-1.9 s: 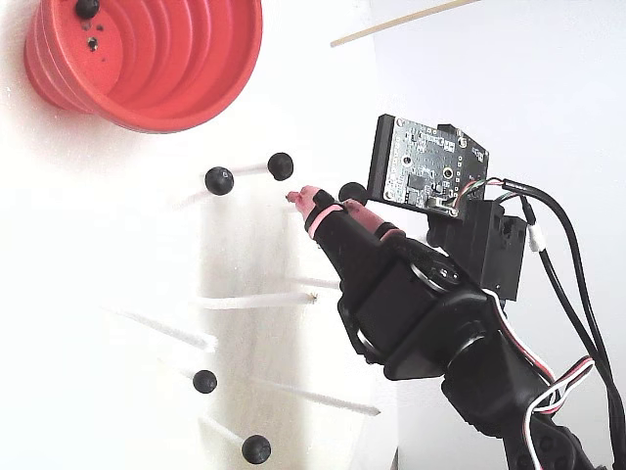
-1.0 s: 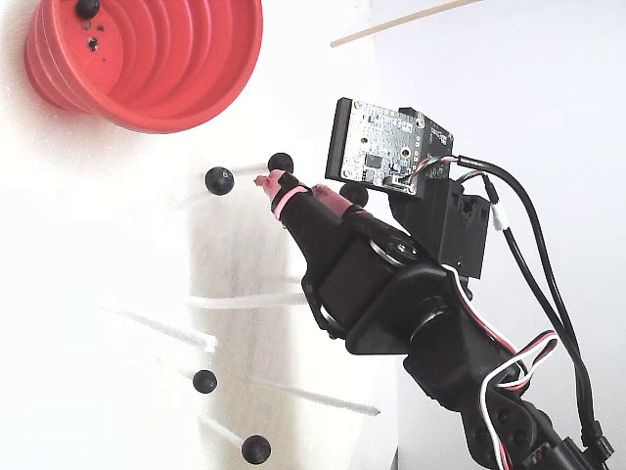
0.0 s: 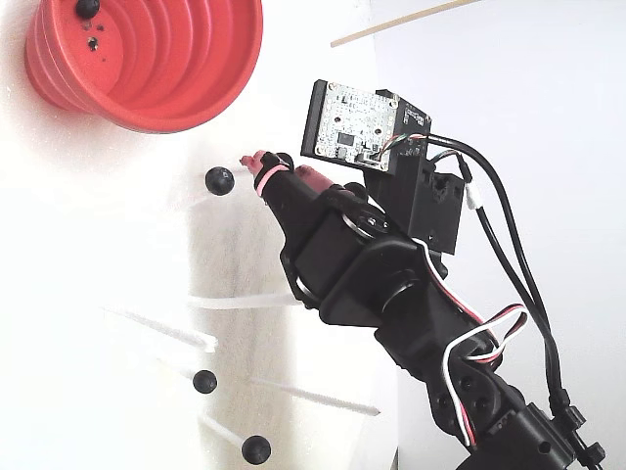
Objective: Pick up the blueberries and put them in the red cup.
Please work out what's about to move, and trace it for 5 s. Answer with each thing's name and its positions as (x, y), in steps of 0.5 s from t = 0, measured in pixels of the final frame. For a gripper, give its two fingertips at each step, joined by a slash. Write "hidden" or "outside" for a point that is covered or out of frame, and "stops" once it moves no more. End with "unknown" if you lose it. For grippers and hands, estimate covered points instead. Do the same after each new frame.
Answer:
dark blueberry: (281, 166) (281, 166) (285, 166) (285, 166) (274, 182) (279, 189) (289, 187) (295, 164) (300, 134) (277, 117) (241, 88)
black gripper with pink tips: (242, 161)/(296, 168) (239, 155)/(291, 164) (248, 153)/(295, 161) (248, 153)/(295, 161) (236, 171)/(284, 176) (239, 179)/(287, 182) (248, 176)/(296, 179) (247, 150)/(301, 154) (243, 119)/(304, 124) (216, 102)/(281, 105) (184, 73)/(248, 76)

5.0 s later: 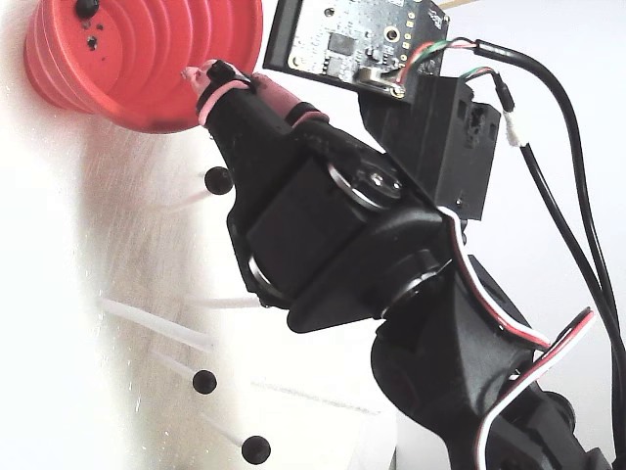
dark blueberry: (241, 88) (217, 56) (178, 45) (62, 27) stops
black gripper with pink tips: (184, 73)/(248, 76) (163, 43)/(226, 46) (150, 39)/(215, 44) (143, 57)/(215, 66) (185, 85)/(256, 94) (227, 114)/(297, 123) (241, 152)/(307, 159) (249, 192)/(309, 196) (246, 223)/(303, 224) (213, 215)/(271, 218) (202, 197)/(258, 201)

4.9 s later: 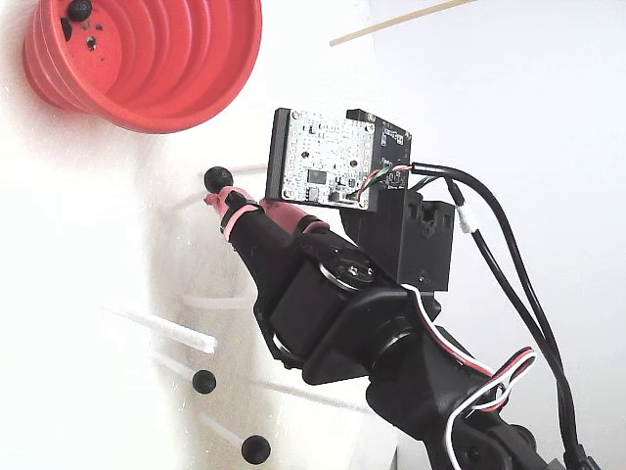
dark blueberry: (219, 180) (219, 180) (219, 180) (219, 180) (222, 181) (227, 181) (231, 182) (247, 183) (263, 183) (253, 153) (257, 115)
black gripper with pink tips: (205, 199)/(261, 203) (191, 188)/(247, 194) (178, 177)/(235, 184) (171, 177)/(228, 184) (176, 178)/(230, 185) (182, 178)/(234, 186) (189, 179)/(239, 187) (201, 181)/(256, 190) (212, 182)/(274, 193) (194, 152)/(264, 169) (193, 113)/(268, 123)

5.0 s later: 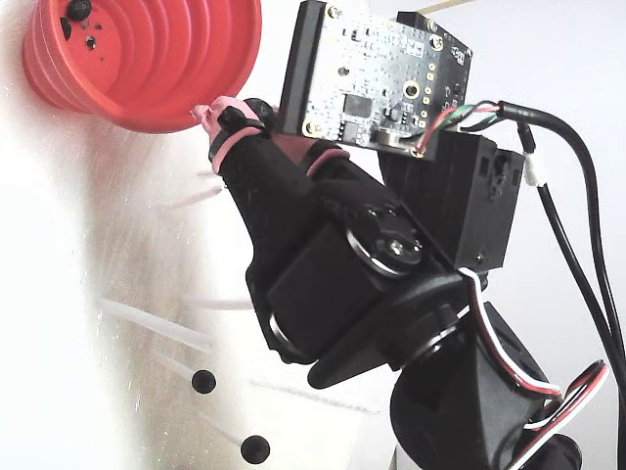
dark blueberry: (257, 115) (191, 89) (126, 63) (83, 50) (75, 57) (67, 65) stops
black gripper with pink tips: (193, 113)/(268, 123) (172, 93)/(249, 108) (151, 74)/(230, 93) (155, 72)/(235, 91) (198, 96)/(274, 111) (241, 120)/(313, 130) (269, 152)/(338, 160) (285, 204)/(347, 209) (313, 233)/(371, 239) (341, 263)/(394, 269) (355, 277)/(406, 283)

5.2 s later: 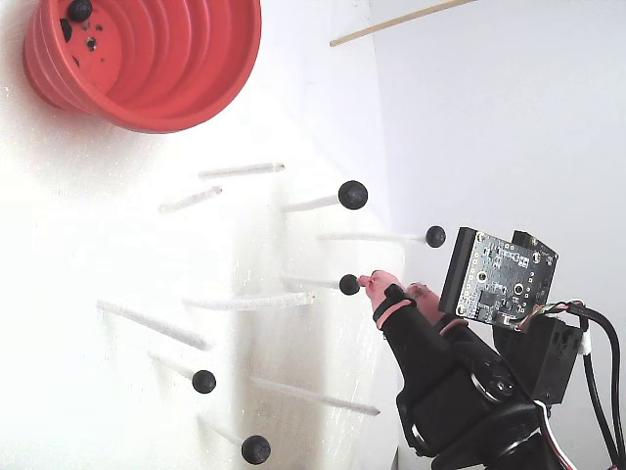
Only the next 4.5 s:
black gripper with pink tips: (360, 281)/(409, 287) (347, 270)/(397, 277) (338, 253)/(388, 261) (331, 233)/(381, 243) (323, 213)/(374, 226) (319, 206)/(370, 219) (315, 201)/(366, 214) (315, 198)/(365, 209) (319, 195)/(366, 205) (320, 193)/(363, 202)

